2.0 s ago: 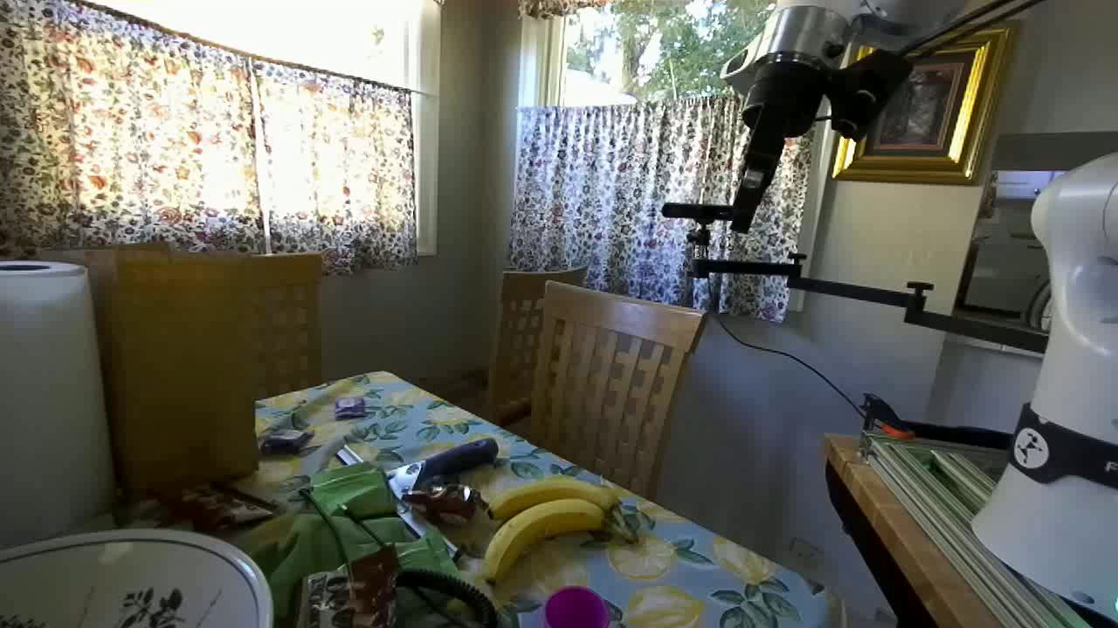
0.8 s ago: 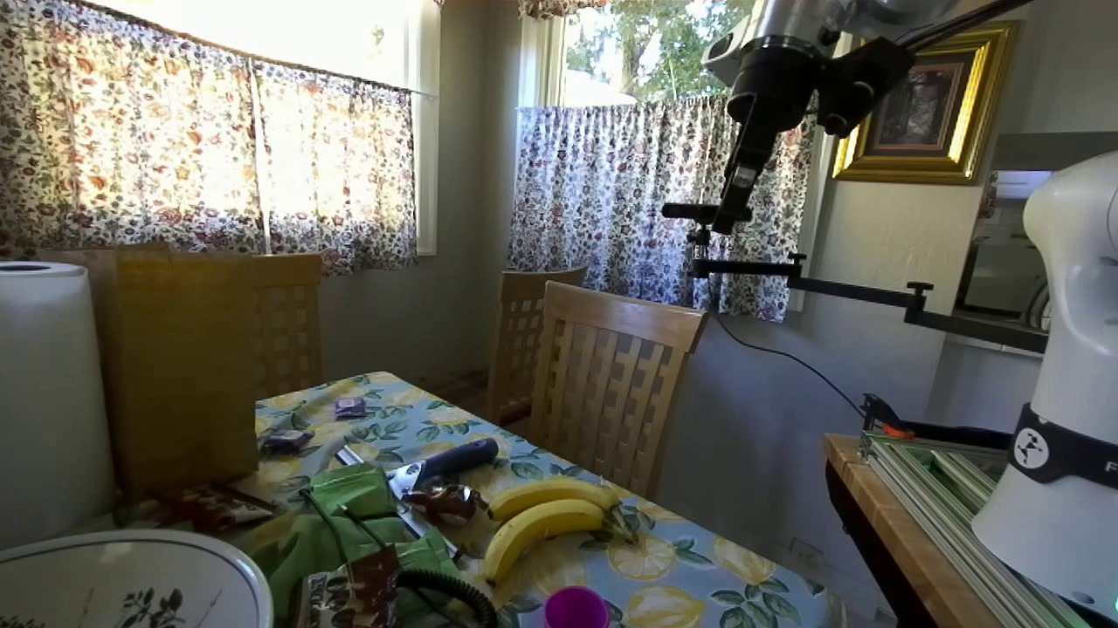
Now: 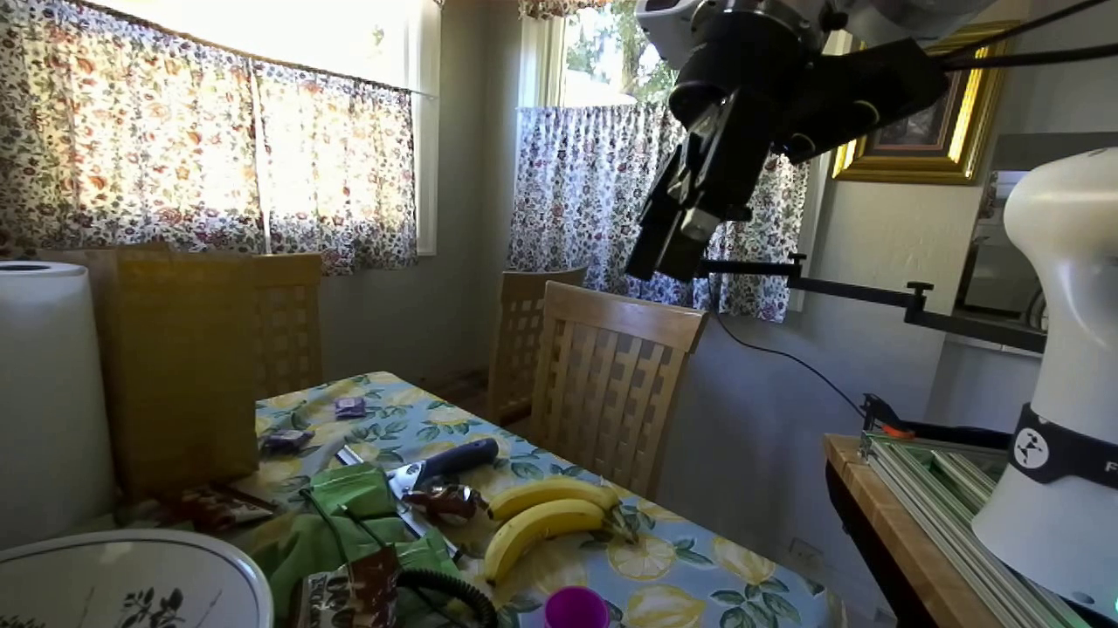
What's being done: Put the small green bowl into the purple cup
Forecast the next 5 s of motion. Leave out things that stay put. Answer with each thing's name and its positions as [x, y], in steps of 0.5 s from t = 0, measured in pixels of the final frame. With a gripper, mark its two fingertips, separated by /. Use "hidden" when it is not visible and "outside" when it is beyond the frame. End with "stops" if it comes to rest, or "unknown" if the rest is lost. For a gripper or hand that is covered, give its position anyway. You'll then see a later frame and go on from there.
gripper: [635, 275]/[668, 276] [600, 349]/[656, 392] [595, 352]/[648, 396] [540, 392]/[566, 449] [474, 467]/[481, 551] [409, 578]/outside [380, 595]/outside [391, 621]/outside outside outside outside

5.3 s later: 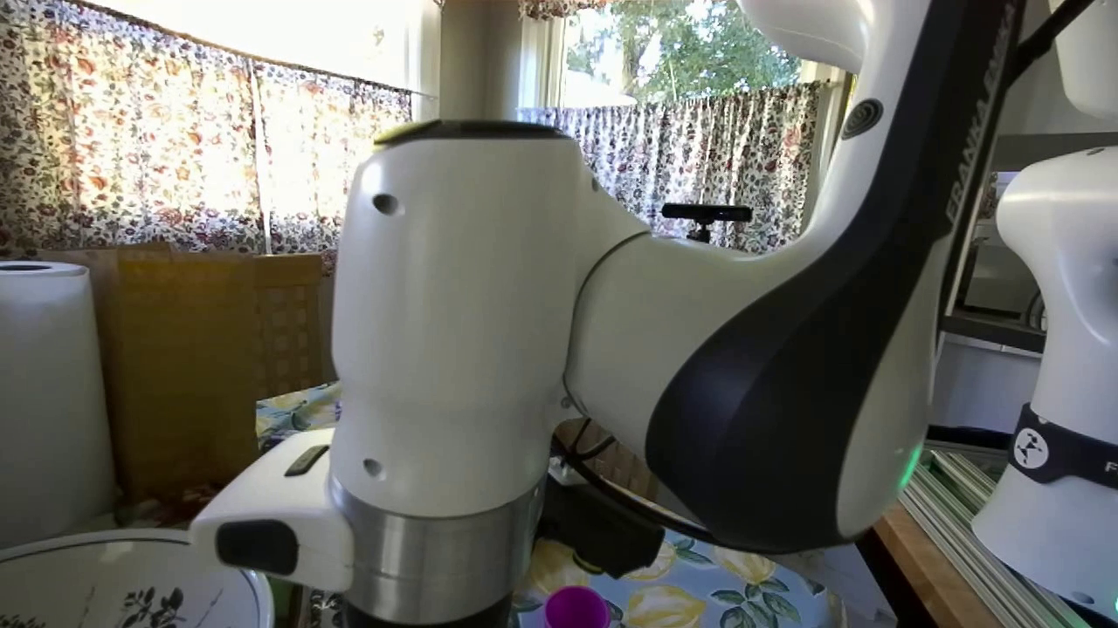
small green spiky ball: hidden hidden hidden hidden hidden hidden hidden hidden hidden [449, 563] [498, 534]
gripper: outside outside outside outside outside outside outside outside outside [471, 544]/[462, 574] [522, 519]/[512, 544]

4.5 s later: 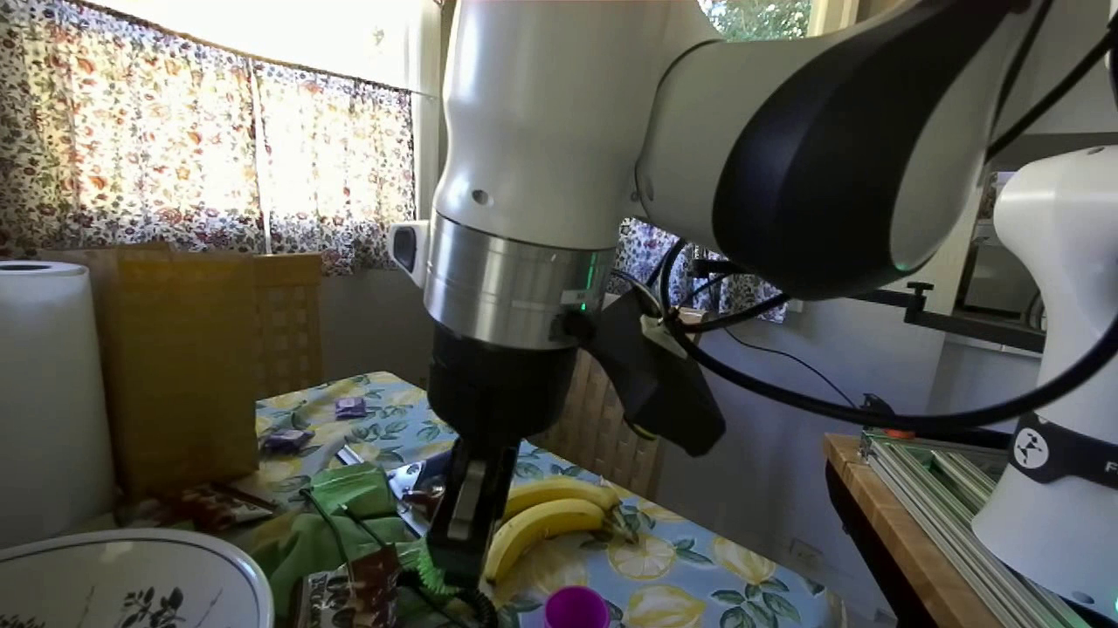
small green spiky ball: [445, 565] [498, 534] [501, 536] [538, 531] [576, 527] [594, 529] [593, 542] [587, 558] [583, 571] [579, 585] [577, 597]
gripper: [467, 548]/[458, 578] [521, 520]/[511, 545] [523, 520]/[513, 544] [530, 506]/[522, 529] [585, 510]/[581, 531] [611, 517]/[611, 539] [601, 530]/[601, 553] [600, 550]/[601, 574] [599, 569]/[599, 594] [592, 575]/[591, 598] [585, 575]/[583, 618]

